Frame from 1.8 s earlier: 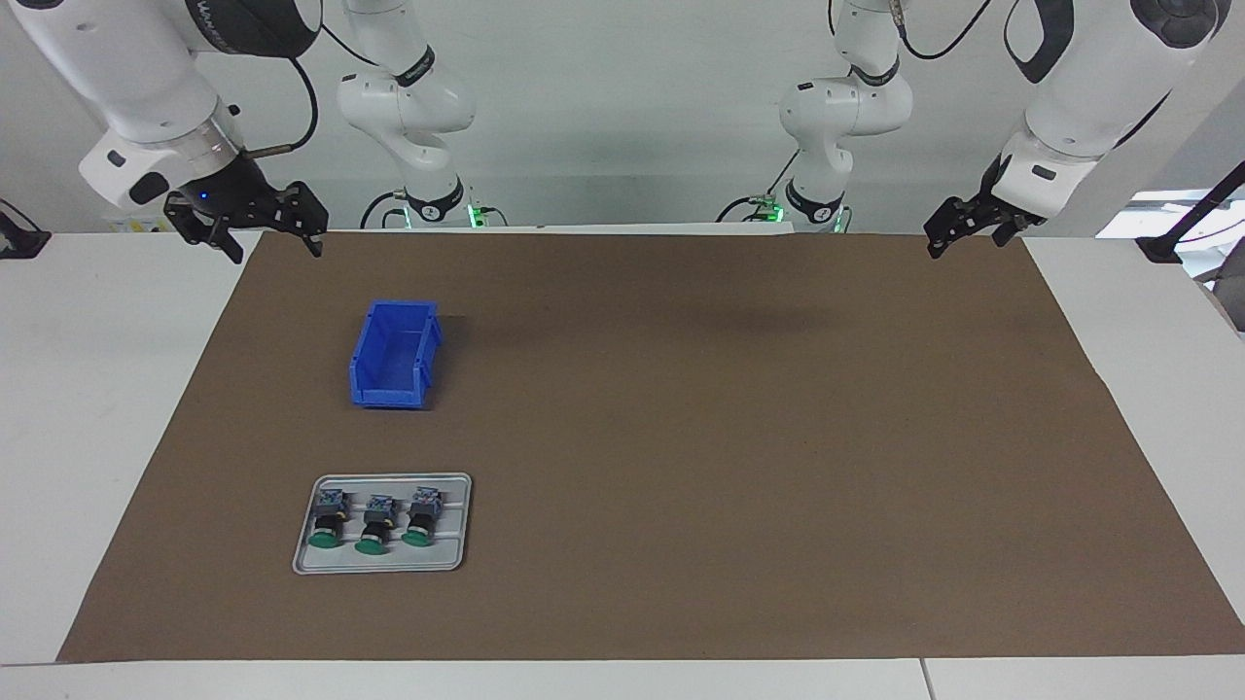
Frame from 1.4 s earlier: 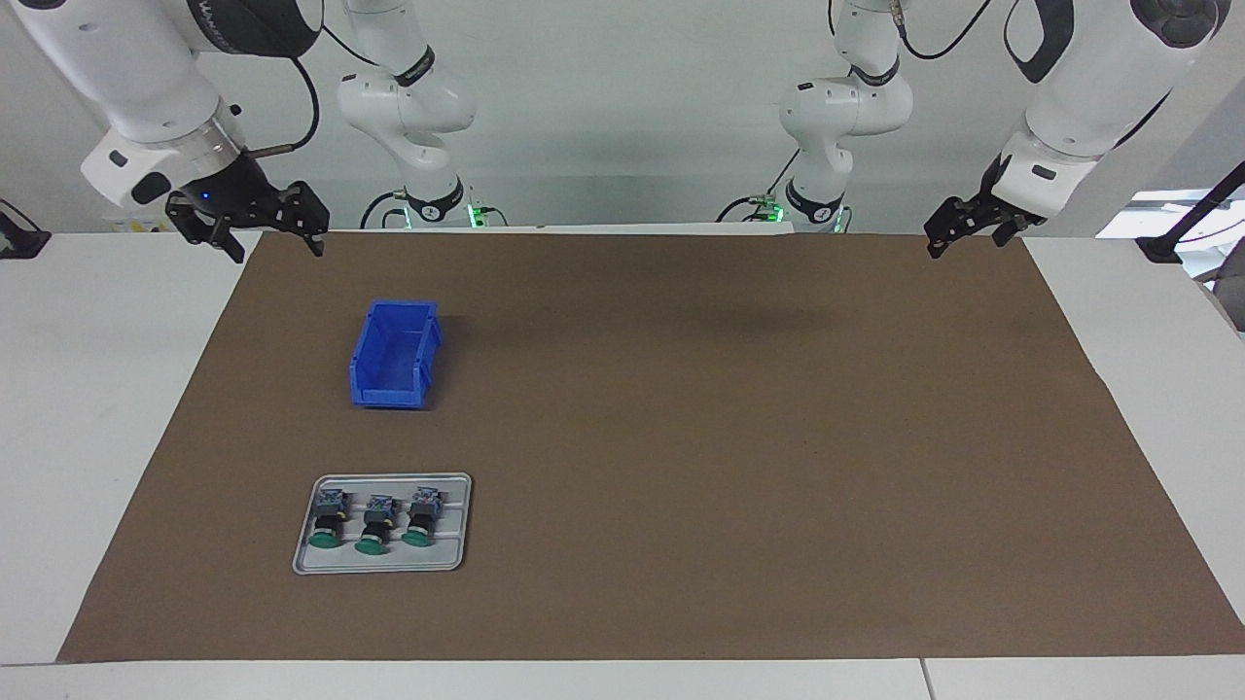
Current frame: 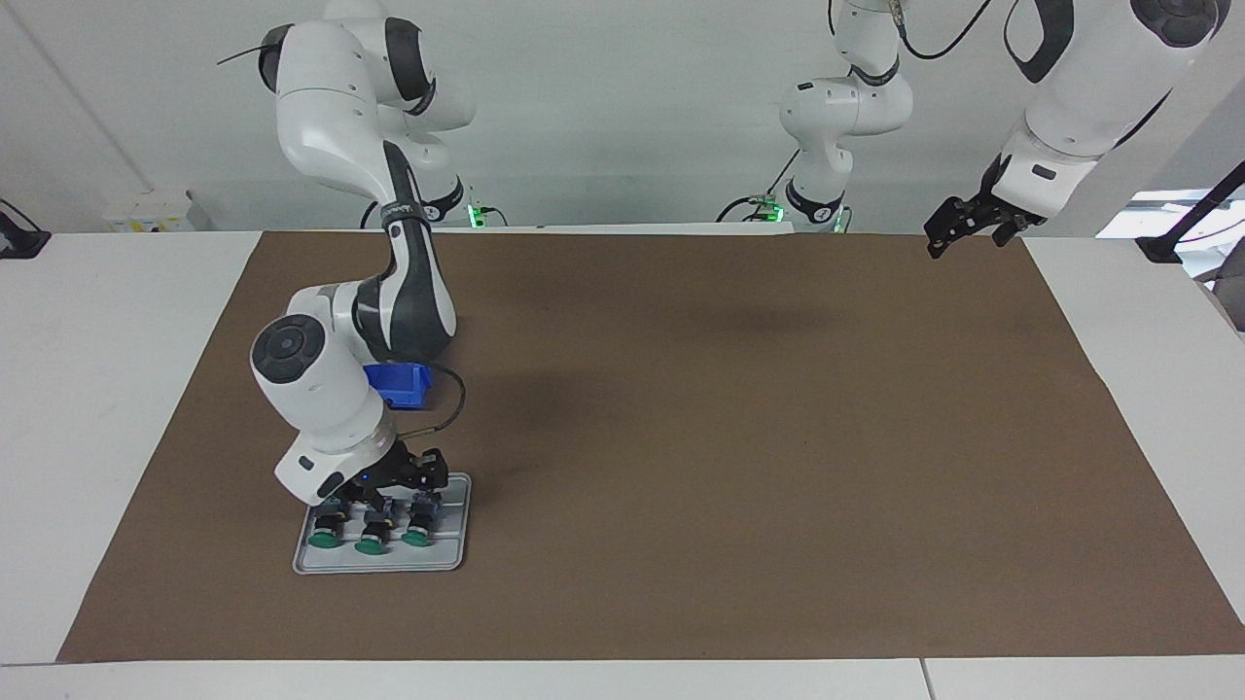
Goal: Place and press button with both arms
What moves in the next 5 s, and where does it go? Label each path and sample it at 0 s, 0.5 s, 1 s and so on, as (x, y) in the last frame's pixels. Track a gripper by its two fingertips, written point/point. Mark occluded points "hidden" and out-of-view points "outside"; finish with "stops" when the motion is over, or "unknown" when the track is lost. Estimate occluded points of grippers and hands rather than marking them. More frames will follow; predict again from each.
green push button: (422, 515) (422, 515) (421, 515) (426, 515) (434, 508) (443, 498) (548, 424) (615, 385) (624, 384) stops
robot's right gripper: (383, 506)/(433, 497) (391, 517)/(438, 509) (405, 518)/(450, 509) (404, 518)/(449, 509) (415, 515)/(444, 510) (428, 495)/(453, 491) (549, 408)/(575, 410) (614, 369)/(634, 383) (633, 367)/(642, 387) (633, 377)/(636, 397) (629, 366)/(642, 404)

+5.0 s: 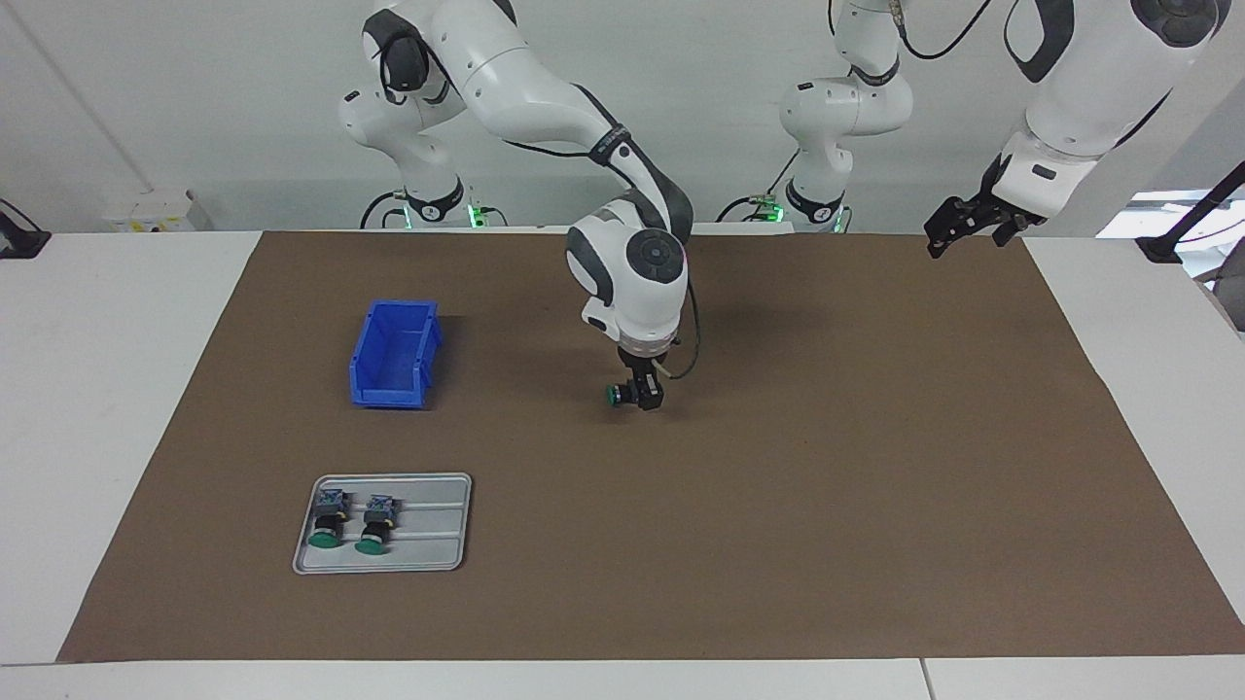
robot's left gripper: (938, 251)/(998, 239) (939, 251)/(998, 239) (939, 251)/(998, 239) (926, 250)/(987, 242) (886, 264)/(940, 245) (804, 296)/(835, 260) (724, 343)/(740, 298) (663, 377)/(673, 330) (629, 398)/(632, 351) (622, 412)/(623, 365) (622, 415)/(620, 371)
robot's right gripper: (630, 368)/(642, 404) (516, 334)/(541, 382) (343, 298)/(398, 326) (256, 258)/(330, 262) (263, 251)/(335, 251) (247, 247)/(317, 250) stops

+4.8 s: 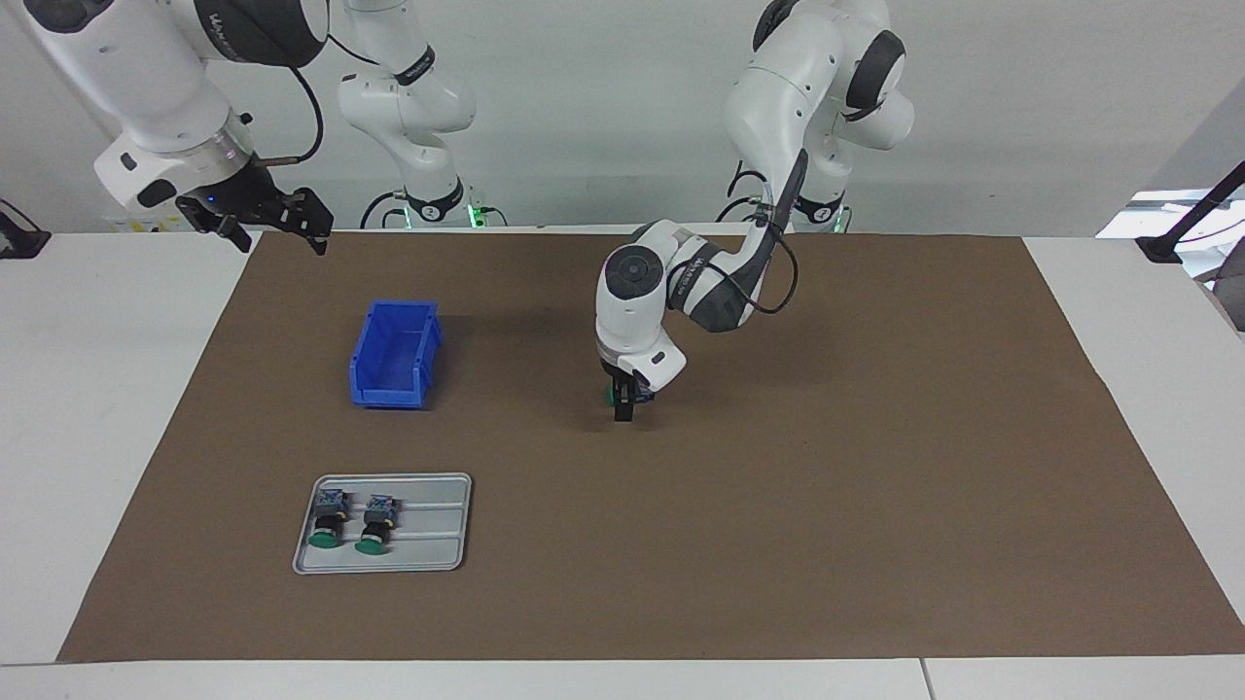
green push button: (630, 391) (630, 393) (634, 397) (636, 393) (661, 390) (687, 390) (694, 390) (703, 386) stops
robot's left gripper: (622, 415)/(621, 369) (622, 413)/(619, 382) (622, 411)/(620, 391) (621, 409)/(620, 393) (643, 408)/(641, 392) (678, 403)/(674, 386) (683, 409)/(677, 392) (683, 395)/(678, 380) (689, 379)/(686, 363) (681, 380)/(679, 364) (696, 393)/(692, 377)

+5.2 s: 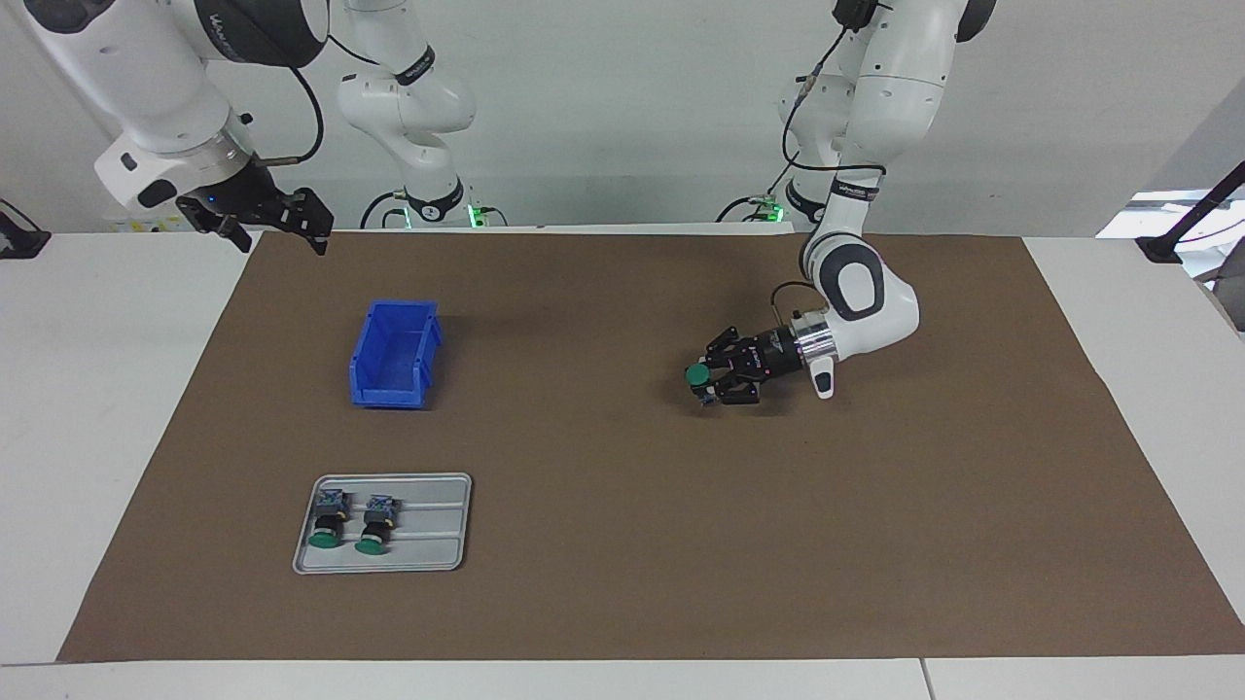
robot's left gripper: (693, 393)/(689, 377) (691, 392)/(686, 377) (692, 393)/(687, 377) (707, 404)/(696, 371) (716, 405)/(700, 362) (716, 391)/(700, 348) (725, 365)/(717, 326) (732, 357)/(740, 325) (751, 353)/(776, 326) (732, 340)/(753, 328) (720, 347)/(723, 346)

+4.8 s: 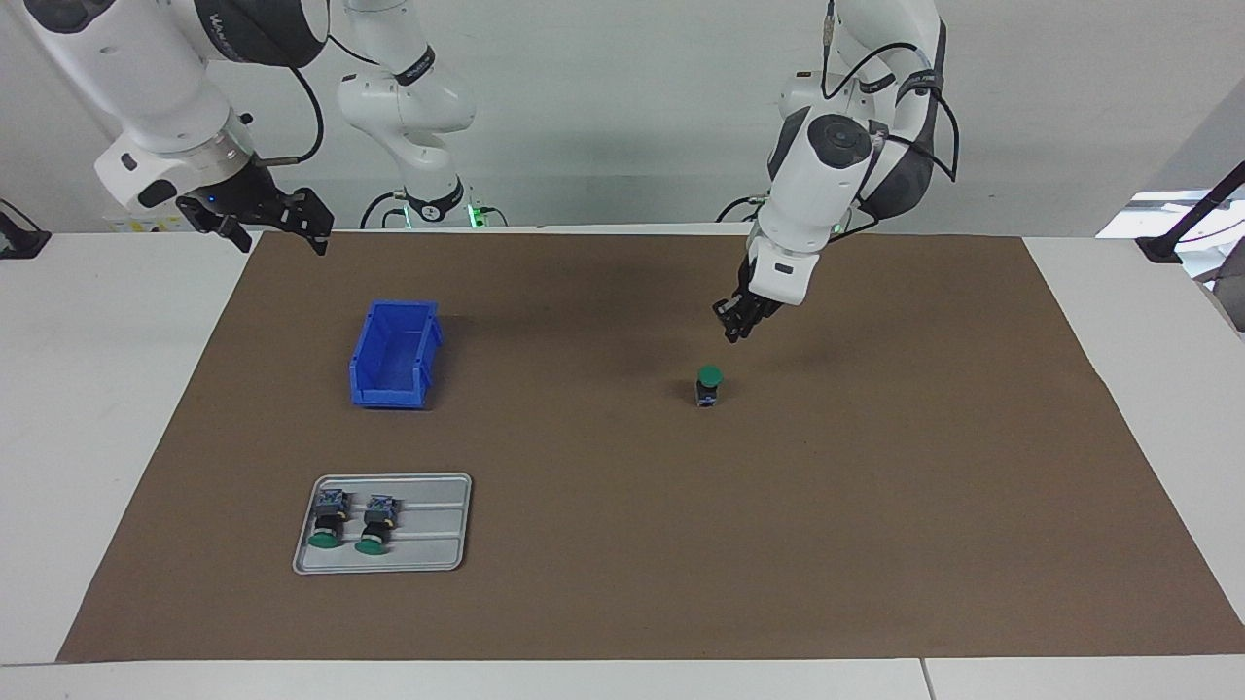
robot's left gripper: (731, 339)/(741, 335) (713, 362)/(714, 361) (710, 373)/(711, 373) (710, 377)/(711, 377) (709, 378)/(710, 378) (708, 378)/(710, 377) (725, 370)/(755, 358) (817, 340)/(864, 323) (904, 298)/(955, 282) (955, 247)/(1012, 232) (987, 250)/(1041, 232)
robot's right gripper: (250, 246)/(320, 249) (250, 246)/(320, 249) (250, 246)/(320, 249) (250, 246)/(320, 249) (250, 246)/(320, 249) (250, 246)/(320, 249) (250, 246)/(320, 249) (273, 258)/(344, 254) (489, 291)/(556, 287) (654, 383)/(712, 381) (686, 386)/(741, 382)

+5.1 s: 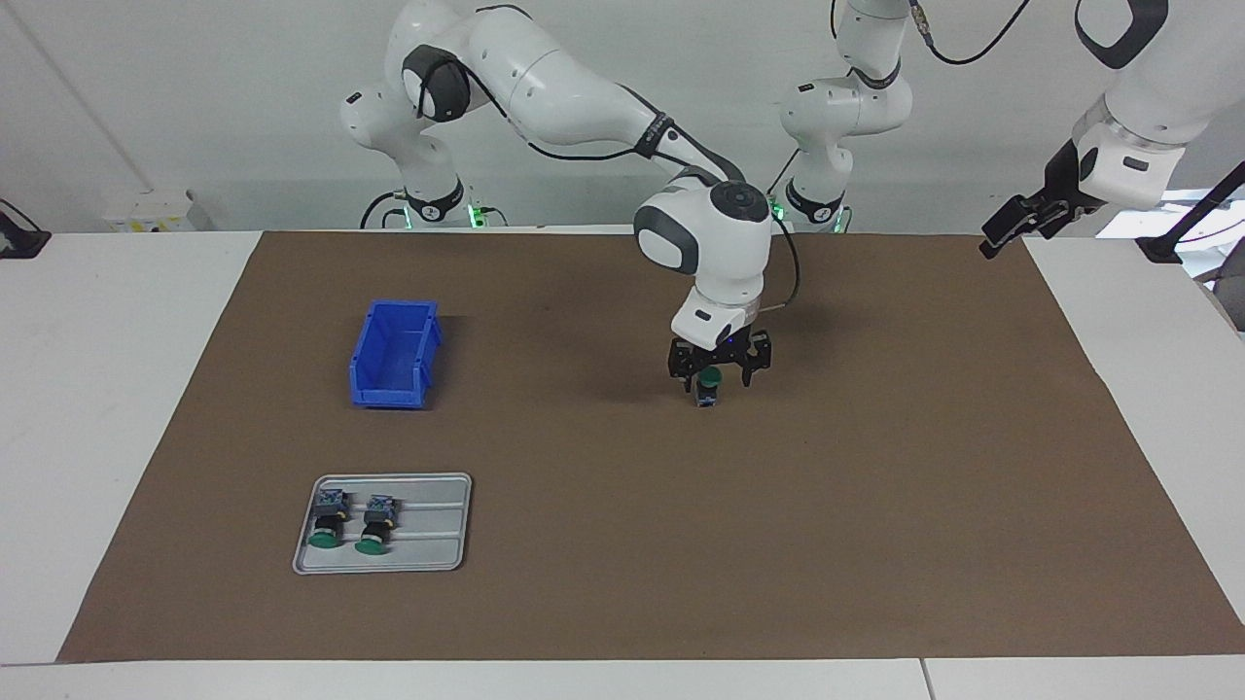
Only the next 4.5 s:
green push button: (708, 385) (707, 385) (705, 385) (652, 379) (523, 364) (395, 349) (379, 352) (388, 359) (394, 367) (395, 369)
robot's right gripper: (688, 390)/(741, 385) (682, 399)/(732, 394) (694, 399)/(722, 396) (664, 399)/(685, 398) (458, 378)/(482, 376) (363, 353)/(385, 350) (378, 362)/(398, 359) (383, 368)/(403, 365) (380, 368)/(408, 364) (369, 367)/(401, 364)

